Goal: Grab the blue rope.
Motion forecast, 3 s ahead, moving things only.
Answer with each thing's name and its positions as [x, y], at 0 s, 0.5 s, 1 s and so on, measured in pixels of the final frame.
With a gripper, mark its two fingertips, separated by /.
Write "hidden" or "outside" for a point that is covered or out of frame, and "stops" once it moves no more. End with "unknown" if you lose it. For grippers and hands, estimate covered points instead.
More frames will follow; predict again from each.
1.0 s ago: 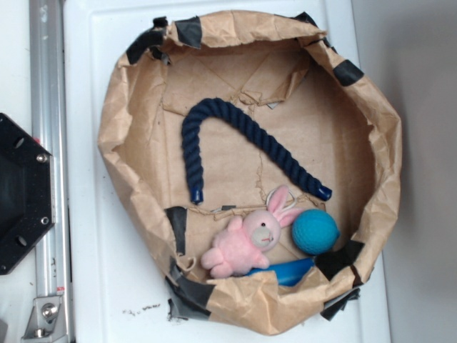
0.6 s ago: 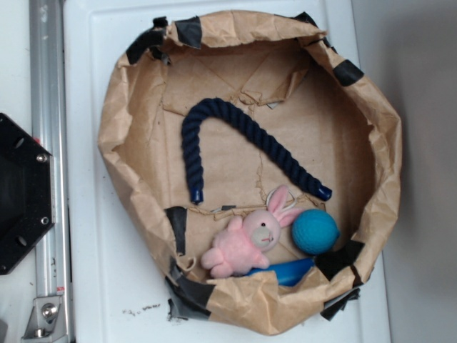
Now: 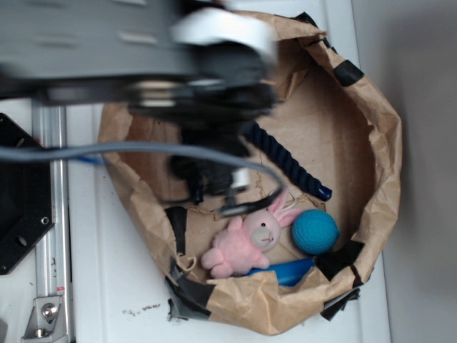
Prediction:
dark blue rope: [244, 129] [244, 129] [244, 129] [243, 129] [241, 129] [238, 130] [227, 135]
pink plush bunny: [247, 239] [241, 241] [234, 244] [232, 246] [233, 248] stops
teal dimpled ball: [315, 232] [314, 230] [314, 228] [313, 226] stops
black robot gripper: [208, 191]/[221, 139] [234, 191]/[257, 144] [260, 191]/[293, 149] [270, 193]/[304, 151] [270, 195]/[298, 151] [270, 197]/[293, 150] [271, 193]/[282, 141]

